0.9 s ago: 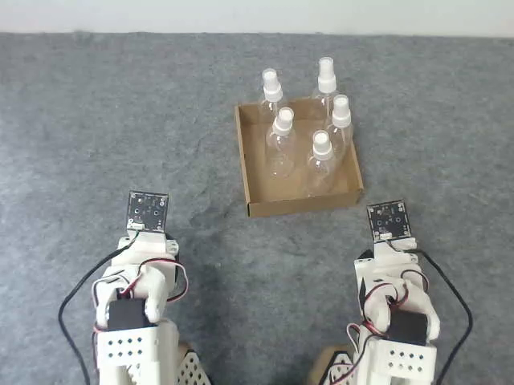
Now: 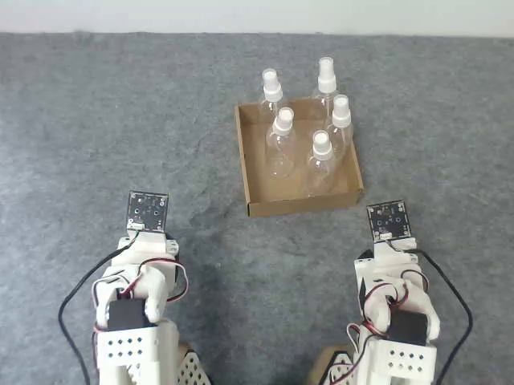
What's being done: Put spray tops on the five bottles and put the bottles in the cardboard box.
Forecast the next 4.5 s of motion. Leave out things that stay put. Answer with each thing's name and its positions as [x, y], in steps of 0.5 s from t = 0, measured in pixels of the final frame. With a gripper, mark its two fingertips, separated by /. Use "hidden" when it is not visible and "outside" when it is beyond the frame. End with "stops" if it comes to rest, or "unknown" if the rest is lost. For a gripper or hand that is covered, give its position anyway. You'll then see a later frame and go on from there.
left gripper: [158, 233]/[152, 233] [158, 233]/[152, 233] [158, 233]/[152, 233] [158, 233]/[152, 233] [158, 233]/[152, 233] [158, 233]/[152, 233] [158, 233]/[152, 233] [165, 236]/[159, 236] [177, 240]/[172, 239] [187, 244]/[181, 242]

